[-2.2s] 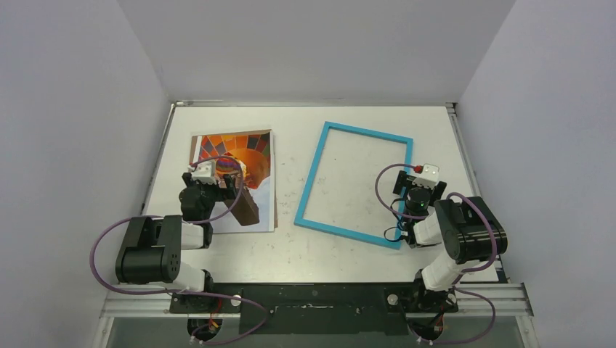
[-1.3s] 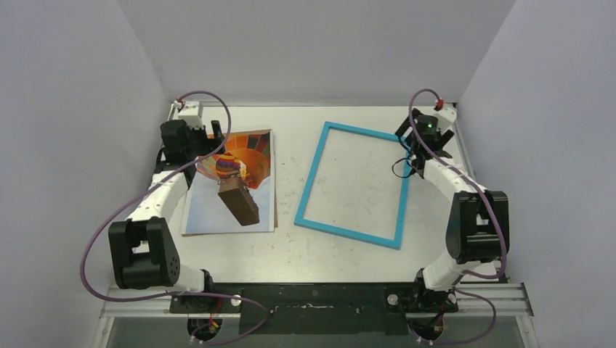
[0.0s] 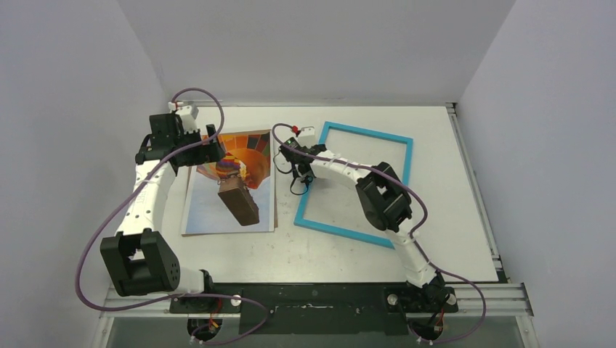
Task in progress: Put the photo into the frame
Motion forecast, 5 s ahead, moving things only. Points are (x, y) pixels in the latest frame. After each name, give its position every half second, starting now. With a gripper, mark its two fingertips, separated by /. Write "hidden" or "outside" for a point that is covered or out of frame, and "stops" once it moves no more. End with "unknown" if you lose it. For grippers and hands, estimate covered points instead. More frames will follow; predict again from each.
blue and wood picture frame: (354, 185) (352, 180) (349, 170) (343, 156) (334, 149) (330, 144) (338, 142) (322, 137) (296, 127) (297, 131) (311, 149)
robot's left gripper: (197, 158)/(224, 154) (200, 159)/(227, 155) (210, 159)/(236, 156) (219, 159)/(245, 156) (236, 163)/(261, 162) (239, 162)/(264, 161) (265, 161)/(290, 164) (276, 167)/(299, 166) (278, 174)/(299, 168) (284, 168)/(289, 166) (269, 171)/(274, 170)
robot's right gripper: (305, 171)/(322, 169) (307, 171)/(314, 170) (304, 168)/(310, 168) (296, 133)/(302, 135) (308, 119)/(312, 123) (304, 111)/(306, 115) (347, 108)/(348, 113) (318, 98)/(318, 103) (299, 91)/(297, 96) (302, 89)/(301, 94) (352, 127)/(357, 139)

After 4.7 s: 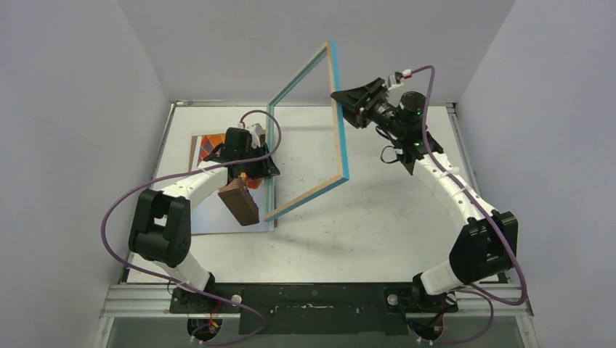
blue and wood picture frame: (304, 137) (318, 159) (328, 169) (339, 168) (341, 173) (342, 177) stops
robot's left gripper: (273, 173)/(279, 172) (271, 173)/(276, 172) (280, 177)/(285, 178) (284, 181)/(305, 186) (284, 187)/(301, 193) (286, 199)/(299, 204) (290, 210)/(303, 215) (243, 156)/(264, 159) (186, 181)/(204, 179) (180, 182)/(190, 181) (177, 173)/(187, 172)
robot's right gripper: (332, 95)/(333, 104) (357, 144)/(360, 150) (369, 167)/(374, 171) (378, 168)/(384, 170) (382, 175)/(388, 176) (380, 176)/(398, 177) (374, 167)/(391, 169) (304, 157)/(326, 155) (273, 163)/(294, 161) (273, 151)/(291, 152) (265, 148)/(282, 152)

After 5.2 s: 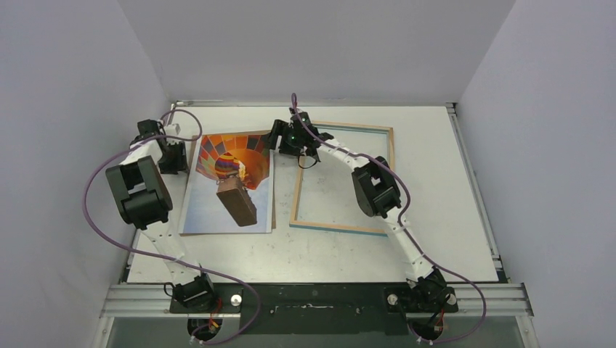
blue and wood picture frame: (343, 178) (343, 178) (343, 178) (343, 178) (343, 178) (345, 179) (353, 189) stops
hot-air balloon photo: (230, 183) (235, 183) (234, 183) (231, 185) (232, 185) (237, 183) (240, 184) (242, 184) stops
brown backing board: (231, 181) (231, 181) (231, 181) (231, 181) (231, 181) (236, 181) (238, 181) (240, 181) stops
clear plastic sheet: (232, 181) (232, 181) (232, 181) (232, 181) (232, 181) (237, 181) (239, 181) (241, 181) stops
robot's left gripper: (178, 172)/(188, 171) (185, 169)/(195, 168) (185, 169)/(195, 168) (173, 158)/(183, 157) (177, 163)/(187, 162) (185, 157)/(195, 158) (190, 153)/(200, 153) (192, 152)/(201, 153) (200, 151)/(209, 152) (195, 146)/(204, 147) (199, 145)/(208, 146)
robot's right gripper: (264, 146)/(280, 151) (262, 148)/(275, 153) (257, 152)/(269, 158) (260, 147)/(276, 150) (275, 139)/(293, 143) (269, 143)/(287, 146) (270, 173)/(288, 175) (285, 128)/(303, 132) (281, 134)/(300, 139) (280, 132)/(300, 137) (277, 131)/(296, 137)

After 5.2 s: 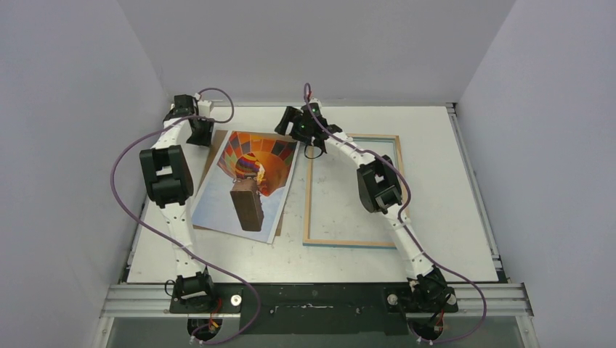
hot-air balloon photo: (246, 186) (244, 186) (239, 191) (239, 191) (239, 191) (238, 194) (235, 198) (232, 199) (229, 200) (228, 197) (223, 194)
brown backing board: (244, 182) (243, 183) (238, 186) (236, 188) (236, 188) (235, 189) (232, 191) stops
clear plastic sheet: (244, 183) (244, 184) (239, 187) (238, 188) (238, 188) (237, 190) (235, 192) (233, 192) (233, 191) (241, 176) (260, 162)
robot's right gripper: (275, 131)/(294, 137) (274, 132)/(291, 138) (273, 140)/(290, 146) (273, 140)/(294, 144) (278, 139)/(299, 144) (276, 136)/(294, 144) (276, 137)/(291, 147) (269, 129)/(283, 139) (272, 141)/(279, 147) (274, 130)/(276, 131) (291, 108)/(292, 108)

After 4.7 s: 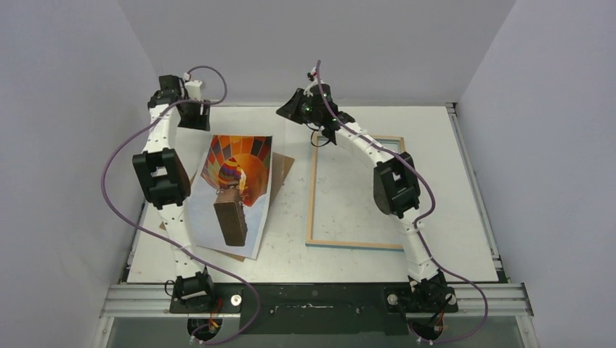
clear plastic sheet: (246, 167) (268, 152) (285, 133) (305, 128) (308, 128) (302, 128) (305, 131) (305, 141) (300, 149) (294, 141) (289, 136)
robot's left gripper: (193, 127)/(209, 129) (199, 162)/(213, 164) (216, 131)/(235, 135) (238, 120)/(255, 122) (251, 128)/(262, 131) (257, 127)/(263, 133) (260, 130)/(260, 131) (257, 130)/(257, 130) (254, 116)/(254, 116) (250, 105)/(250, 106) (246, 98)/(246, 98)
robot's right gripper: (278, 112)/(279, 113) (301, 102)/(302, 103) (314, 58)/(315, 59) (325, 57)/(327, 57) (329, 60)/(330, 61) (329, 67)/(330, 68) (346, 64)/(347, 65) (356, 105)/(361, 112) (348, 132)/(355, 143) (329, 152)/(333, 152) (329, 147)/(328, 148)

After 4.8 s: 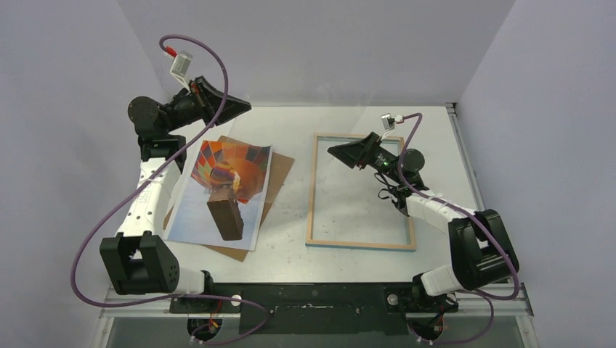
blue and wood picture frame: (359, 190) (359, 190) (359, 190) (359, 190) (359, 190) (358, 190) (346, 189) (329, 185) (322, 184) (328, 184) (332, 183)
clear plastic sheet: (291, 137) (305, 135) (341, 132) (377, 130) (389, 140) (393, 149) (384, 151) (368, 153) (359, 154) stops
robot's left gripper: (250, 104)/(250, 104) (242, 91)/(242, 92) (238, 101)/(248, 99) (276, 142)/(296, 146) (306, 173)/(323, 180) (307, 180)/(315, 183) (300, 174)/(305, 176) (282, 166)/(286, 167) (278, 165)/(282, 165) (285, 172)/(289, 172) (271, 164)/(286, 159)
robot's right gripper: (329, 149)/(333, 147) (327, 144)/(325, 146) (338, 116)/(338, 116) (404, 91)/(405, 92) (419, 111)/(421, 112) (417, 112)/(419, 113) (408, 119)/(410, 120) (392, 118)/(393, 119) (383, 119)/(384, 120) (383, 117)/(385, 117) (371, 117)/(373, 117)

